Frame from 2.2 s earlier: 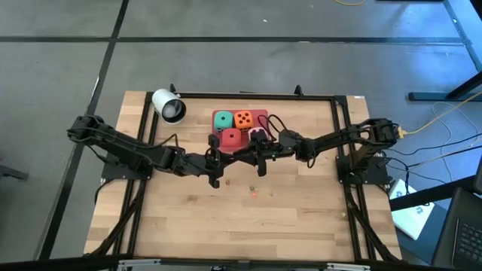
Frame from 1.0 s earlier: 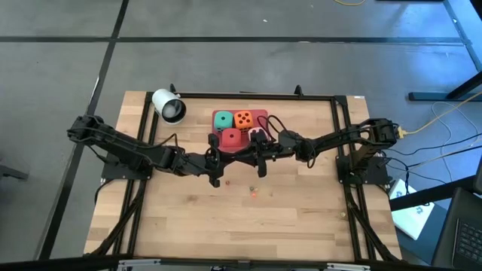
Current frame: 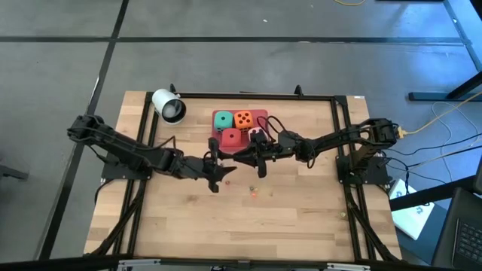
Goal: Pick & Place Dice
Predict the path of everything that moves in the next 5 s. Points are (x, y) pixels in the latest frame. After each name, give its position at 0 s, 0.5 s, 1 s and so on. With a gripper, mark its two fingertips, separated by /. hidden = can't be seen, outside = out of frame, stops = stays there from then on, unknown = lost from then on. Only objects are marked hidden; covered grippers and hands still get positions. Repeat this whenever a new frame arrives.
robot's left gripper: (237, 155)/(237, 165) (222, 150)/(224, 161) (209, 147)/(211, 159) (209, 147)/(210, 159) (210, 147)/(210, 159) (210, 147)/(210, 159) (210, 147)/(210, 159) (212, 149)/(213, 161) (213, 149)/(213, 160) (213, 147)/(213, 159) (212, 145)/(213, 156)
robot's right gripper: (233, 158)/(233, 155) (235, 154)/(235, 152) (248, 133)/(248, 130) (258, 117)/(259, 114) (260, 117)/(261, 114) (256, 119)/(257, 116) (261, 121)/(262, 118) (262, 122)/(263, 118) (261, 124)/(264, 116) (261, 120)/(264, 111) (255, 121)/(256, 113)

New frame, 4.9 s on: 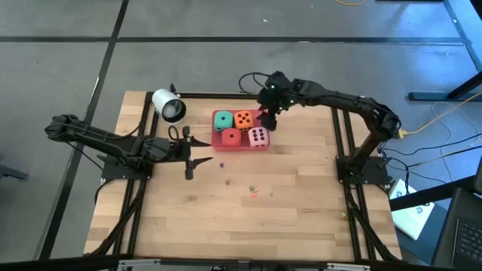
robot's left gripper: (212, 144)/(213, 155) (209, 145)/(211, 157) (207, 140)/(209, 152) (210, 151)/(210, 162) (218, 162)/(217, 173) (224, 168)/(223, 178) stops
robot's right gripper: (257, 119)/(259, 110) (254, 134)/(254, 125) (253, 156)/(252, 147) (247, 168)/(246, 159) (251, 193)/(250, 183) (262, 195)/(262, 184) (260, 194)/(261, 184) (257, 195)/(257, 185) (256, 194)/(256, 186) stops

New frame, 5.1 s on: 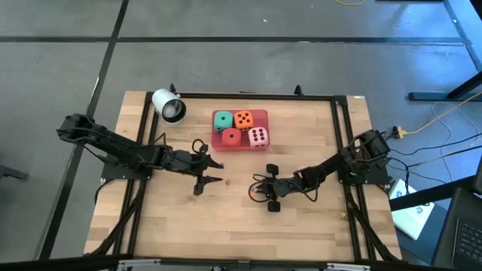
small green die: (256, 190) (255, 188) (252, 181) (247, 167) (244, 161) (243, 161) (241, 161) (240, 161) (241, 161) (242, 162) (240, 158)
robot's left gripper: (224, 168)/(223, 179) (224, 168)/(223, 178) (226, 164)/(226, 173) (230, 159)/(230, 166) (237, 161)/(237, 166) (243, 158)/(243, 164) (243, 158)/(243, 163) stops
robot's right gripper: (256, 191)/(256, 188) (255, 190)/(255, 188) (254, 182)/(254, 180) (247, 164)/(247, 161) (243, 162)/(243, 159) (242, 163)/(242, 160) (242, 162)/(242, 160) (242, 163)/(242, 161) (242, 164)/(242, 161) (241, 169)/(241, 162) (242, 169)/(244, 154)

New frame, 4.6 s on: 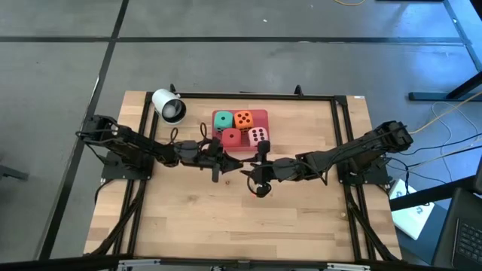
small green die: (242, 163) (240, 156) (236, 149) (227, 139) (221, 132) hidden hidden hidden hidden hidden hidden
robot's left gripper: (243, 160)/(243, 161) (243, 157)/(243, 158) (235, 146)/(235, 147) (221, 134)/(221, 135) (218, 131)/(219, 132) (220, 131)/(221, 132) (216, 136)/(217, 137) (220, 139)/(220, 140) (221, 136)/(223, 140) (222, 128)/(224, 135) (235, 130)/(236, 138)
robot's right gripper: (240, 172)/(241, 162) (244, 168)/(246, 153) (263, 159)/(267, 145) (273, 158)/(278, 145) (274, 160)/(278, 148) stops

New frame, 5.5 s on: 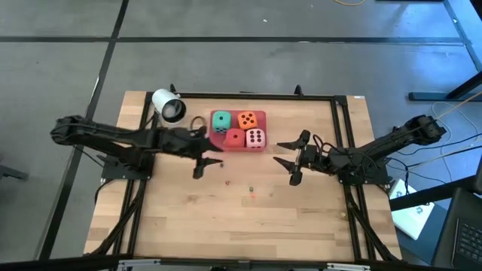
robot's left gripper: (224, 151)/(223, 159) (215, 164)/(215, 172) (216, 163)/(216, 170) (221, 162)/(222, 169) (221, 160)/(222, 167) (221, 160)/(222, 167) (221, 162)/(221, 167) (222, 165)/(222, 166) (224, 165)/(224, 166) (223, 166)/(223, 168) (222, 163)/(222, 164)
robot's right gripper: (273, 157)/(277, 144) (271, 165)/(273, 152) (265, 174)/(266, 162) stops

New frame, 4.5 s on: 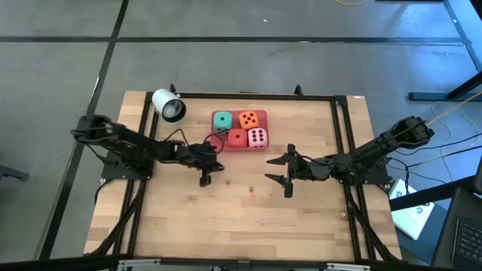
small blue die: (223, 167) (223, 165) (231, 164) (239, 163) (247, 162) (247, 162) (247, 163) (247, 163) (247, 162) (252, 158) (256, 153)
robot's left gripper: (223, 166)/(223, 168) (222, 163)/(222, 164) (233, 157)/(233, 159) (245, 158)/(245, 160) (246, 160)/(246, 161) (246, 160)/(246, 161) (246, 161)/(246, 162) (246, 162)/(246, 163) (247, 162)/(246, 166) (245, 159)/(245, 169) (228, 156)/(229, 166)
robot's right gripper: (265, 174)/(266, 162) (264, 173)/(266, 161) (259, 169)/(259, 160) (249, 167)/(249, 158) (245, 166)/(246, 157) (245, 166)/(246, 158) (246, 163)/(246, 160) (246, 164)/(246, 162) (246, 164)/(246, 162) (246, 165)/(246, 163) (251, 158)/(251, 155)

